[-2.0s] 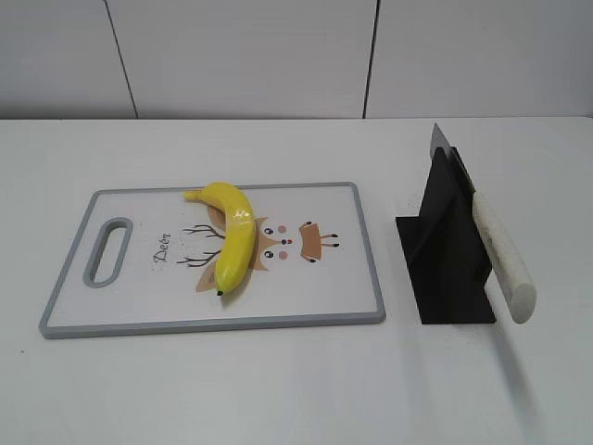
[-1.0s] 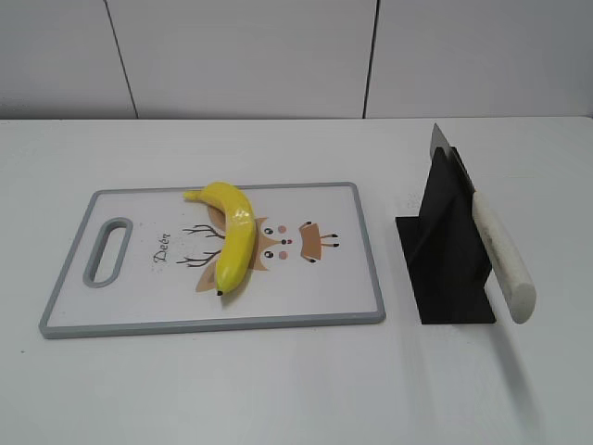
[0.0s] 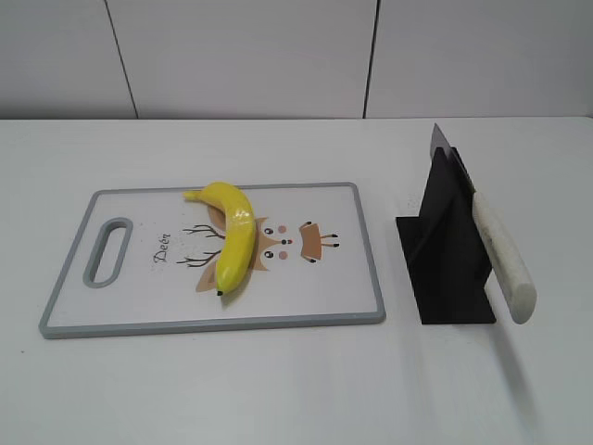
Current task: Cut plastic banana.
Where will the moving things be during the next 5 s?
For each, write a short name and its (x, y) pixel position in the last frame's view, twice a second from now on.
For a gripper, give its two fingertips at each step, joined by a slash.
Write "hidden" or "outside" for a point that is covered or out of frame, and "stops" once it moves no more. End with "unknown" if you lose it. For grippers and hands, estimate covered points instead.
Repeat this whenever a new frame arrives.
white-handled knife: (483, 221) (483, 221) (483, 221) (483, 221) (483, 221) (483, 221) (483, 221) (494, 197) (510, 127) (496, 61) (461, 20)
robot's right gripper: outside outside outside outside (494, 229)/(555, 223) (460, 266)/(517, 264) (481, 271)/(500, 271) (484, 250)/(504, 250) (505, 183)/(526, 184) (527, 67)/(550, 67) (507, 42)/(525, 37)

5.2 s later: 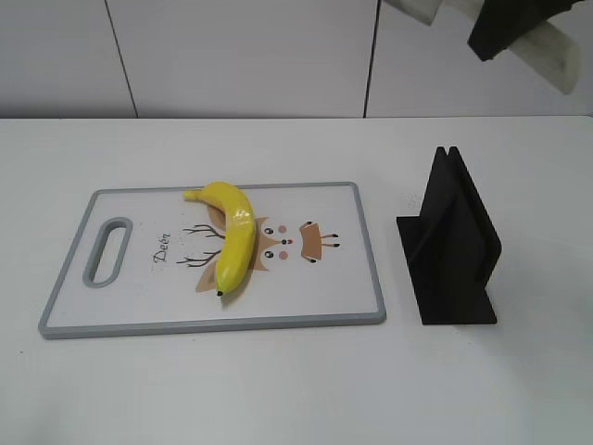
white-handled knife: (450, 7) (353, 48) (297, 90) (274, 113) (270, 142) (271, 187) (268, 156) (264, 98) (282, 83) (320, 67) (385, 74)
robot's left gripper: outside outside outside/(130, 45) (166, 73)/(165, 114) (177, 140)/(177, 140) (191, 206)/(191, 206) (182, 190)/(182, 190) (151, 95)/(151, 96) (148, 50)/(157, 97) outside/(51, 31) outside
robot's right gripper: (484, 46)/(499, 39) (413, 87)/(417, 76) (377, 109)/(376, 98) (352, 137)/(350, 127) (345, 141)/(343, 131) (337, 214)/(336, 206) (339, 193)/(338, 184) (350, 103)/(349, 92) (355, 103)/(354, 92) (367, 88)/(373, 79) (404, 97)/(418, 94)

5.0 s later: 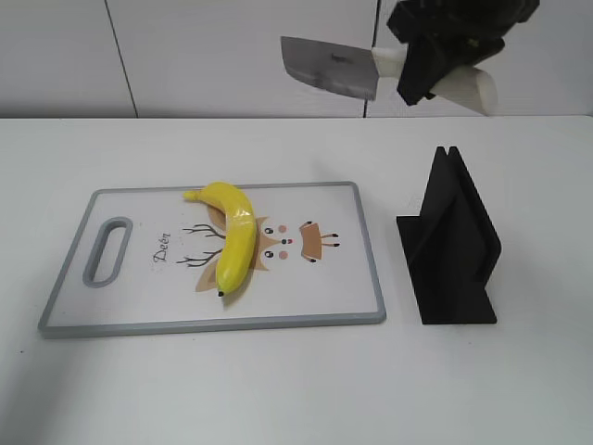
white-handled knife: (385, 74) (443, 111) (484, 138) (494, 151) (495, 195) (491, 211) (488, 216) (485, 221) stops
robot's right gripper: (404, 97)/(418, 94) (470, 154)/(488, 152) (481, 167)/(500, 168) (492, 165)/(511, 166) (494, 223)/(513, 224) (479, 240)/(515, 244) (482, 218)/(557, 218) outside outside stops

